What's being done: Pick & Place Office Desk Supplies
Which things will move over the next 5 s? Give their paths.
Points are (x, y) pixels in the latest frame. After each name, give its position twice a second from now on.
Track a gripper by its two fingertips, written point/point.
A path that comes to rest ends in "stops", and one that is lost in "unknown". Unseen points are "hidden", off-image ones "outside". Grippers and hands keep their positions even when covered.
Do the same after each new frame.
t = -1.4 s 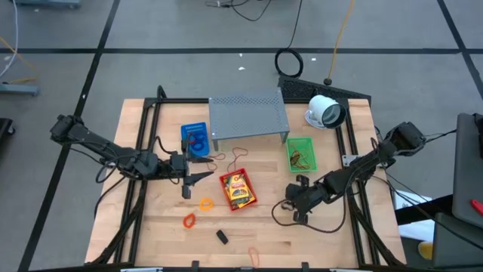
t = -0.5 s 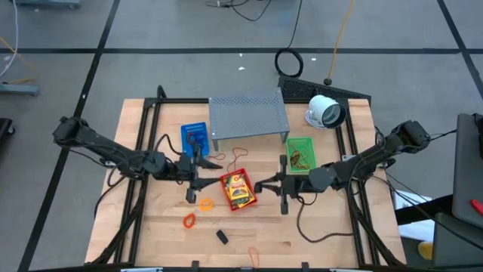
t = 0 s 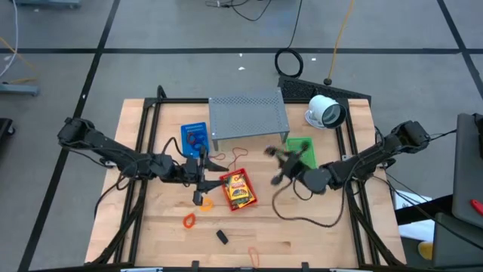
black coiled hair tie: (269, 151) (280, 149) (290, 147) (300, 144) stops
robot's left gripper: (229, 170)/(229, 181) (230, 167)/(229, 178) (230, 166)/(230, 177) (231, 162)/(231, 173) (231, 162)/(231, 173) (231, 163)/(231, 174) (230, 180)/(227, 191) (224, 202)/(220, 213) (226, 199)/(223, 209) stops
robot's right gripper: (272, 148)/(272, 148) (292, 137)/(292, 137) (305, 134)/(305, 134) (301, 140)/(301, 140) (299, 141)/(300, 140) (288, 159)/(290, 153) (277, 194)/(275, 187) (262, 228)/(259, 220) (261, 242)/(258, 235) (256, 245)/(253, 238) (258, 252)/(254, 246)

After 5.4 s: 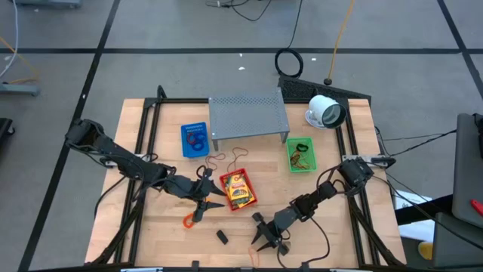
robot's right gripper: (256, 251)/(252, 244) (257, 250)/(252, 244) (257, 252)/(252, 246) (259, 255)/(254, 249) (259, 255)/(255, 249) (259, 253)/(254, 247) (258, 251)/(254, 245) (260, 250)/(256, 244) (256, 249)/(254, 245) (254, 249)/(254, 249) (249, 230)/(249, 230)

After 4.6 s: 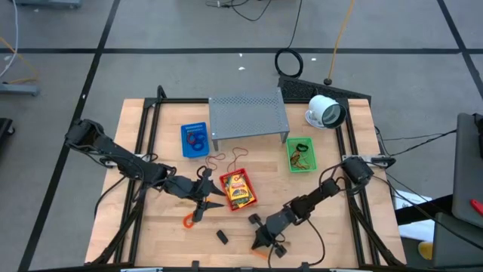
thin orange rubber band: (260, 253) (259, 252) (258, 250) (257, 249) (257, 249) (257, 247) (256, 246) (255, 246) (252, 243) (253, 215) (279, 165)
robot's left gripper: (226, 196)/(224, 206) (226, 196)/(224, 206) (226, 196)/(224, 206) (226, 194)/(225, 204) (226, 194)/(225, 204) (226, 194)/(225, 204) (226, 194)/(225, 204) (226, 194)/(224, 204) (226, 194)/(224, 204) (227, 192)/(226, 202) (233, 186)/(232, 197)
robot's right gripper: (253, 248)/(253, 248) (250, 223)/(250, 223) (260, 246)/(258, 241) (258, 250)/(251, 237) (256, 245)/(250, 233) (255, 244)/(249, 232) (254, 248)/(248, 237) (256, 248)/(250, 239) (251, 246)/(251, 246) (251, 221)/(251, 221) (280, 158)/(281, 158)

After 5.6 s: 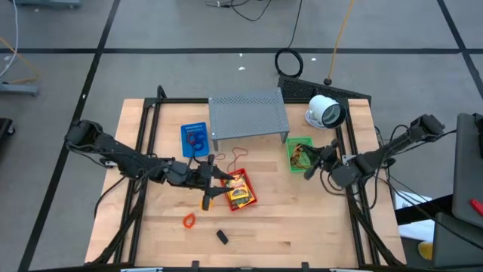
small black oblong piece: (222, 236) (222, 236) (222, 236) (222, 236) (222, 236) (222, 236) (222, 236) (221, 236) (219, 234) (241, 216) (263, 198)
robot's left gripper: (235, 179)/(234, 189) (235, 176)/(235, 186) (236, 174)/(236, 184) (231, 193)/(229, 204) (219, 203)/(217, 214) (222, 226)/(218, 236) (222, 232)/(217, 241) (223, 229)/(219, 238) (220, 232)/(220, 232) (244, 213)/(244, 213) (266, 195)/(266, 195)
robot's right gripper: (302, 146)/(302, 146) (301, 149)/(302, 147) (296, 154)/(301, 147) (292, 204)/(288, 194) (273, 209)/(270, 199) (272, 206)/(269, 197) (271, 203)/(269, 195) (271, 203)/(269, 194) (271, 203)/(269, 195) (271, 202)/(269, 194) (276, 196)/(274, 186)

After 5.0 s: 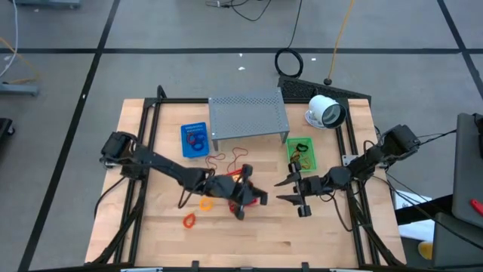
small black oblong piece: (263, 198) (265, 195) (267, 193) (267, 192) (265, 192) (265, 192) (266, 190) (273, 178) (299, 148) (300, 148) (296, 152)
robot's left gripper: (266, 195)/(266, 195) (270, 191)/(270, 191) (270, 187)/(270, 187) (270, 186)/(270, 186) (269, 186)/(269, 186) (268, 186)/(268, 186) (266, 177)/(266, 185) (240, 164)/(242, 174) stops
robot's right gripper: (276, 196)/(274, 186) (270, 193)/(269, 185) (269, 195)/(268, 186) (268, 194)/(267, 186) (262, 196)/(262, 188) (262, 193)/(262, 192) (262, 194)/(262, 193) (264, 180)/(264, 180) (300, 143)/(300, 143) (301, 147)/(303, 145) (297, 155)/(303, 151)

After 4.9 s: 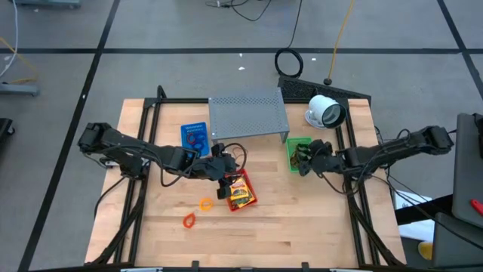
yellow-orange hair tie: (206, 204) (206, 204) (206, 204) (206, 204) (206, 204) (206, 204) (208, 205) (218, 201) (235, 186) (249, 162) (257, 153)
robot's left gripper: (240, 165)/(241, 175) (240, 165)/(241, 175) (237, 175)/(238, 185) (208, 192)/(209, 201) (209, 203)/(211, 212) (206, 209)/(208, 217) (207, 210)/(207, 211) (215, 208)/(215, 208) (236, 190)/(236, 191) (245, 165)/(245, 165) (252, 157)/(252, 157)
robot's right gripper: (297, 155)/(302, 151) (296, 157)/(300, 154) (275, 190)/(273, 182) (273, 210)/(270, 203) (273, 211)/(270, 203) (273, 211)/(270, 203) (273, 210)/(270, 203) (271, 207)/(269, 200) (271, 204)/(268, 196) (273, 193)/(272, 184) (293, 163)/(297, 156)

